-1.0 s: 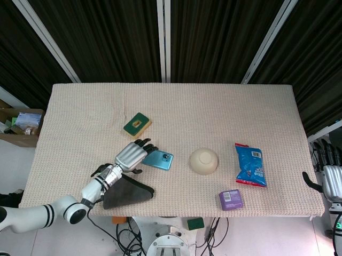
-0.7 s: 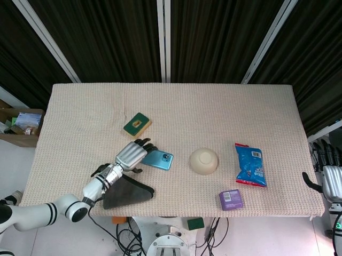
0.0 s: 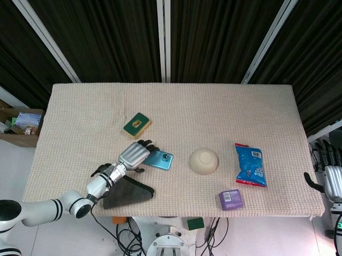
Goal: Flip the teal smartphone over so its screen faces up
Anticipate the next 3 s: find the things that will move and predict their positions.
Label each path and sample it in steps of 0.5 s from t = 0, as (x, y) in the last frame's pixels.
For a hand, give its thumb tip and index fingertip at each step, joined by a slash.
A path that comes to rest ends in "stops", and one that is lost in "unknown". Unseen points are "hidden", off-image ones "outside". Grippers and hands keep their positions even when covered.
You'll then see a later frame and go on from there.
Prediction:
teal smartphone: (154, 158) (154, 158) (156, 157) (158, 149) (153, 149) stops
left robot hand: (144, 170)/(159, 149) (145, 169)/(159, 148) (148, 165)/(159, 149) (151, 152)/(158, 146) (152, 146)/(159, 137) (144, 143)/(154, 122) (108, 153)/(113, 123)

